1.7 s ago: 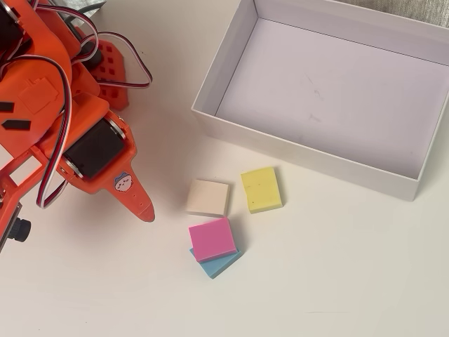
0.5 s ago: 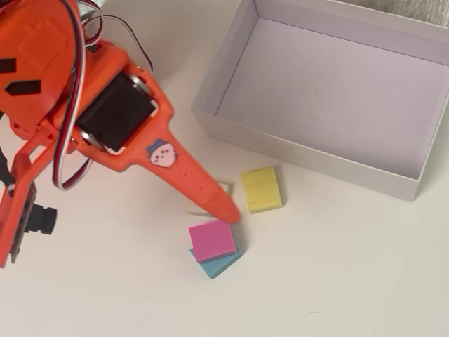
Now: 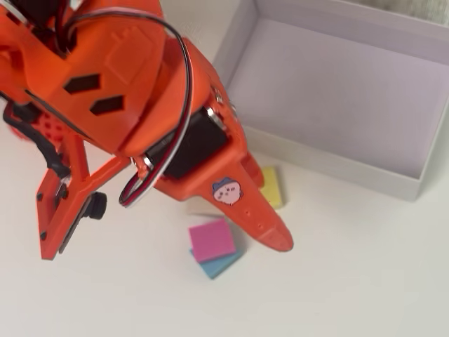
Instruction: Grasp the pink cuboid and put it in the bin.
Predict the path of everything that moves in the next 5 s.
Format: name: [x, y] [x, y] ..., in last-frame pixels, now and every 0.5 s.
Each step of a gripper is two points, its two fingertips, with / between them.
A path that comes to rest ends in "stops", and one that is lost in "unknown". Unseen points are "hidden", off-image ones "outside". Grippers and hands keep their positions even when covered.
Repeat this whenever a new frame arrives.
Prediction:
pink cuboid: [213, 240] [213, 240] [213, 240] [213, 240] [213, 240] [213, 240] [212, 240] [208, 239] [281, 159] [292, 68] [316, 77]
orange gripper: [290, 249]/[260, 185] [245, 263]/[227, 202] [218, 275]/[206, 214] [218, 282]/[206, 218] [218, 280]/[207, 219] [218, 275]/[208, 221] [216, 268]/[208, 223] [210, 264]/[204, 224] [302, 164]/[279, 154] [317, 60]/[280, 70] [331, 84]/[290, 112]

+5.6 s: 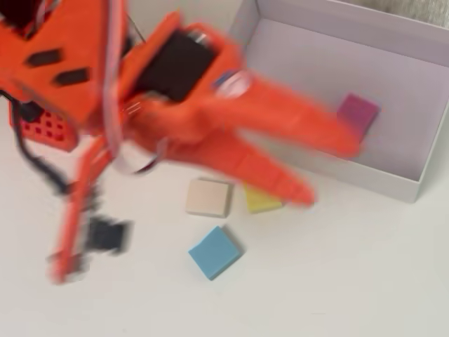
orange gripper: [356, 150]/[311, 200] [284, 175]/[255, 205] [212, 201]/[198, 210] [168, 217]/[164, 213] stops

